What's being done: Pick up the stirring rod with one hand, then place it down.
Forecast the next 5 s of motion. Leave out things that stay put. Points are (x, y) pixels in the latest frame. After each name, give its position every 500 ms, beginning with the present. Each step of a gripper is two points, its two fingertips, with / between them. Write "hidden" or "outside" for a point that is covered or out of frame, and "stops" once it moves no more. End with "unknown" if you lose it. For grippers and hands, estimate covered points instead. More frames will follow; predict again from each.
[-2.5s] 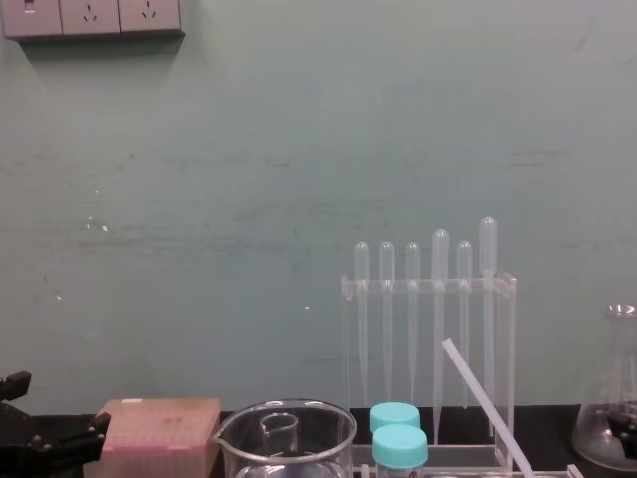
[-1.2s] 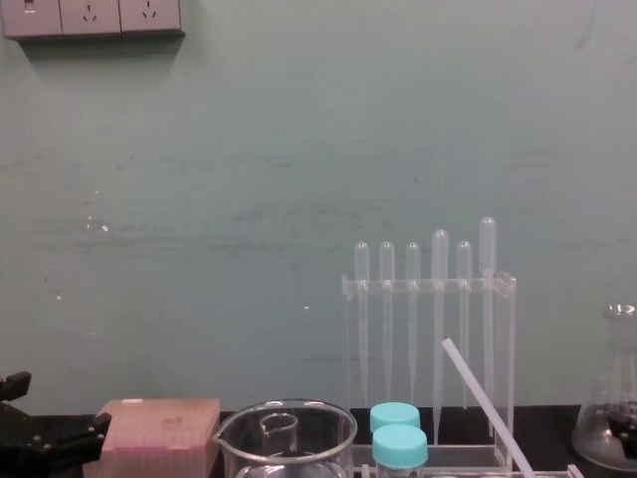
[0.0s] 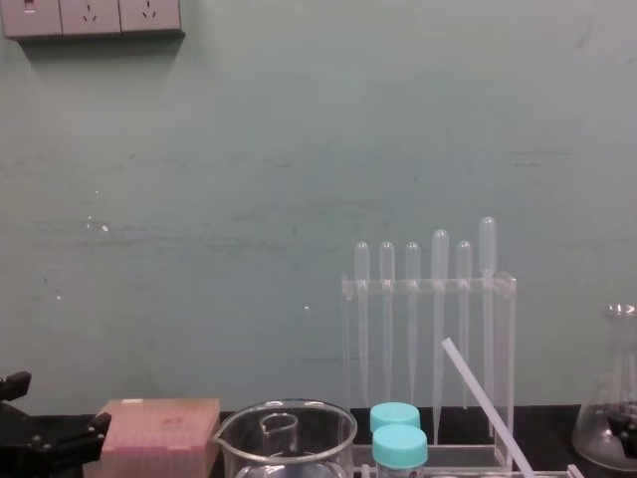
white translucent stirring rod: (521, 461) (521, 461) (521, 461) (521, 461) (521, 461) (521, 461) (522, 460) (519, 436) (509, 325) (532, 253) (535, 268)
right black gripper: (610, 422)/(635, 378) (577, 284)/(635, 244) (468, 342)/(527, 285) (440, 400)/(487, 369) (439, 403)/(486, 374) (445, 397)/(477, 377) (462, 391)/(471, 383) (464, 364)/(472, 358) (469, 241)/(480, 236) (512, 168)/(524, 162) (515, 182)/(527, 176)

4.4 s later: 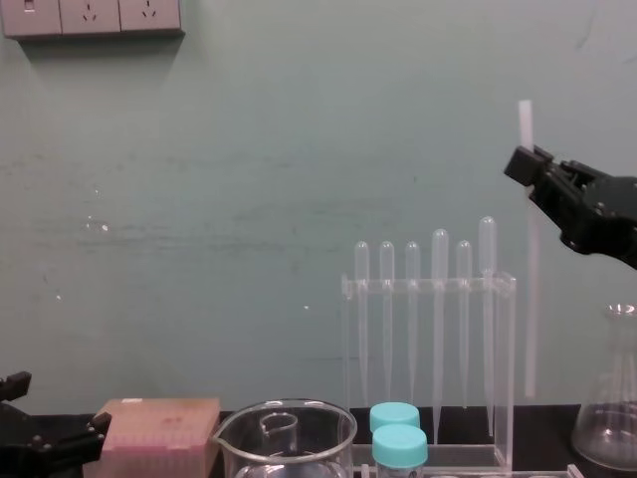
white translucent stirring rod: (532, 249) (535, 269) (535, 266) (535, 265) (535, 264) (535, 264) (535, 264) (538, 270) (553, 302) (552, 336) (539, 370)
right black gripper: (512, 164)/(524, 158) (515, 183)/(527, 177) (515, 179)/(527, 173) (515, 178)/(527, 172) (515, 177)/(527, 171) (515, 177)/(527, 171) (515, 177)/(527, 171) (516, 183)/(529, 177) (524, 212)/(537, 206) (518, 247)/(531, 240) (503, 285)/(515, 278)

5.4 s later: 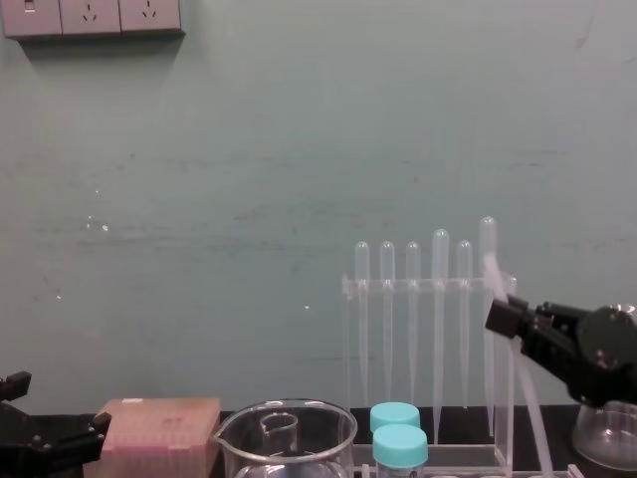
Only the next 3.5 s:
white translucent stirring rod: (530, 398) (529, 430) (529, 434) (522, 456) (521, 461) stops
right black gripper: (491, 316)/(502, 308) (485, 351)/(496, 343) (486, 356)/(496, 348) (475, 358)/(492, 337) (493, 296)/(527, 272) (518, 218)/(571, 193) (583, 311)/(626, 282) (596, 354)/(635, 325)

